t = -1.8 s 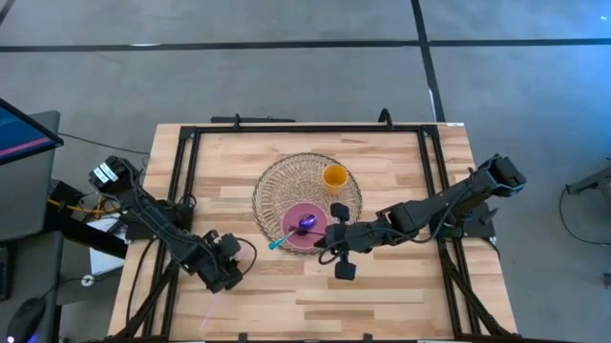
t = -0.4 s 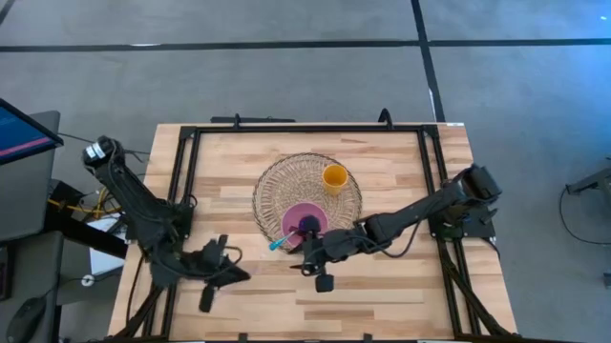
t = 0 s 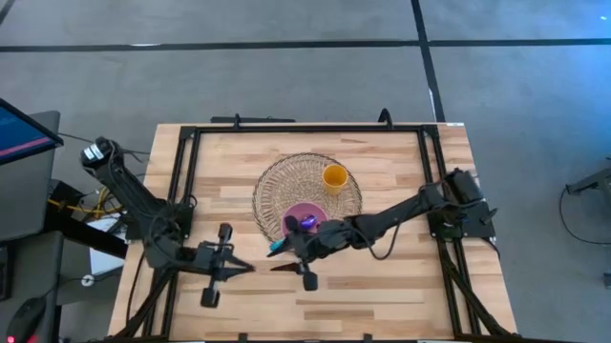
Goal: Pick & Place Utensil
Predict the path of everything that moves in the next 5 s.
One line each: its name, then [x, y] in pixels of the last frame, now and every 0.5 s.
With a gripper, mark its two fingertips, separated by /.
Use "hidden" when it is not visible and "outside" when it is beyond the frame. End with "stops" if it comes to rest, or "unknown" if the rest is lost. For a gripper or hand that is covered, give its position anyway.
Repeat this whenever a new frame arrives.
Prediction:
pink straw: [251, 268] [269, 255] [269, 255] [269, 255] [276, 251] [294, 228] [316, 193] [332, 165] [329, 165] [326, 165] [324, 162]
robot's left gripper: [255, 270]/[255, 270] [276, 255]/[276, 256] [275, 255]/[275, 256] [275, 255]/[275, 256] [276, 253]/[275, 262] stops
robot's right gripper: [272, 270]/[268, 258] [261, 265]/[259, 255] [262, 263]/[260, 258] [261, 261]/[261, 260] [265, 259]/[265, 259] [288, 222]/[288, 221] [308, 169]/[308, 168] [324, 157]/[324, 157] [329, 165]/[329, 164] [327, 168]/[331, 162] [321, 174]/[325, 167]

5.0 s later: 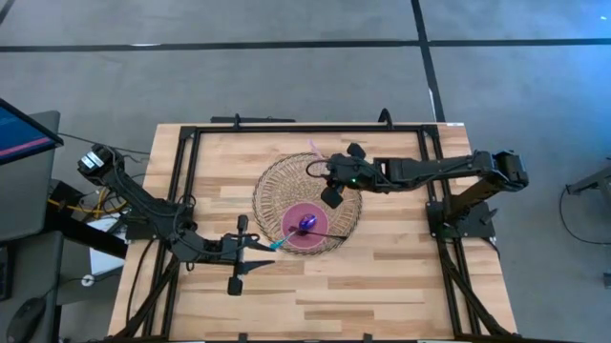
robot's left gripper: [276, 253]/[275, 262] [269, 239]/[269, 239] [245, 202]/[245, 202] [247, 205]/[247, 205] [236, 198]/[236, 199] [241, 198]/[241, 198] stops
robot's right gripper: [321, 174]/[325, 167] [326, 178]/[328, 175] [347, 183]/[347, 183] [360, 199]/[360, 198] [372, 200]/[372, 200] [381, 207]/[381, 207] [384, 211]/[384, 211] stops

